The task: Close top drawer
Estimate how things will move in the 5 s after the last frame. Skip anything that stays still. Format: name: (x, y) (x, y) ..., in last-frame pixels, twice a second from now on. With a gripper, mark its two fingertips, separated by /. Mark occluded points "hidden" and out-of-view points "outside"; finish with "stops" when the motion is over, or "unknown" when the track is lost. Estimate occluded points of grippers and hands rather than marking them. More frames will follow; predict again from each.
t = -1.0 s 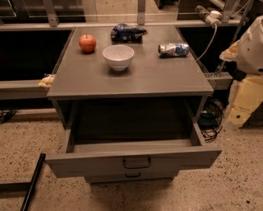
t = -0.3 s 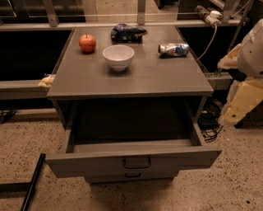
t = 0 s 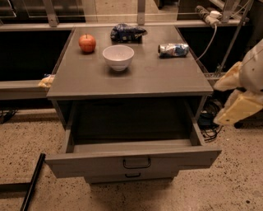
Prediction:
gray top drawer: (133, 136) (133, 136) (133, 136) (133, 136) (133, 136) (133, 136) (133, 135) (133, 134) (132, 127) (132, 118) (131, 109)
robot gripper with yellow fingers: (215, 87)/(215, 122) (206, 117)/(206, 128) (201, 134)/(203, 140) (200, 141)/(202, 148) (192, 155)/(193, 160) (186, 161)/(186, 165) (184, 160)/(184, 164) (184, 157)/(184, 161) (182, 149)/(182, 153) (180, 140)/(180, 144) (176, 131)/(176, 134)

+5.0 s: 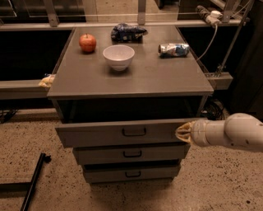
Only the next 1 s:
gray top drawer: (131, 109) (131, 102) (131, 102)
robot gripper with yellow fingers: (176, 131)/(176, 134) (173, 125)/(174, 129) (175, 127)/(175, 131)

